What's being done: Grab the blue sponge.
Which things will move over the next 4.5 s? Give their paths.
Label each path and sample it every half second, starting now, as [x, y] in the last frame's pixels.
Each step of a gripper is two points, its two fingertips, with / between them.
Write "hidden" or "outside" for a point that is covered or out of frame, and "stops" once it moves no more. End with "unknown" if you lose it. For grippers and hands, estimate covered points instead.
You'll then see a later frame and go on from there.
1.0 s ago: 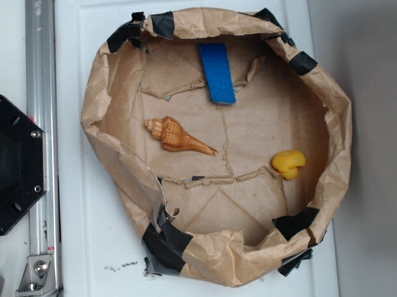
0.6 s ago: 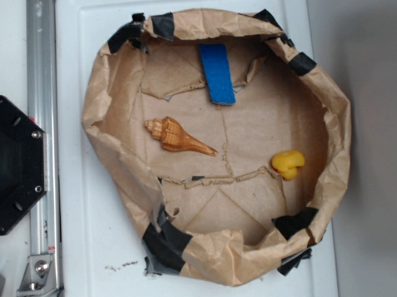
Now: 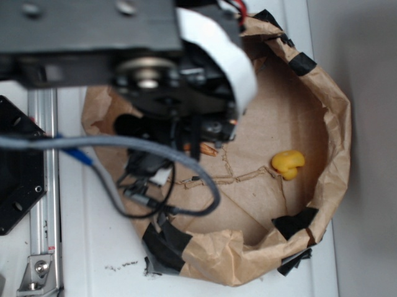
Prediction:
blue sponge: hidden hidden hidden [214, 94] [208, 108] [217, 114] [227, 116] [231, 115] [239, 112] [254, 107]
black robot gripper: [140, 133]/[202, 136] [161, 110]/[214, 114] [183, 87]/[226, 92] [187, 77]/[226, 82] [183, 80]/[217, 88] [192, 97]/[228, 101] [202, 103]/[240, 101] [210, 104]/[249, 101] [222, 102]/[262, 98] [233, 100]/[273, 98]

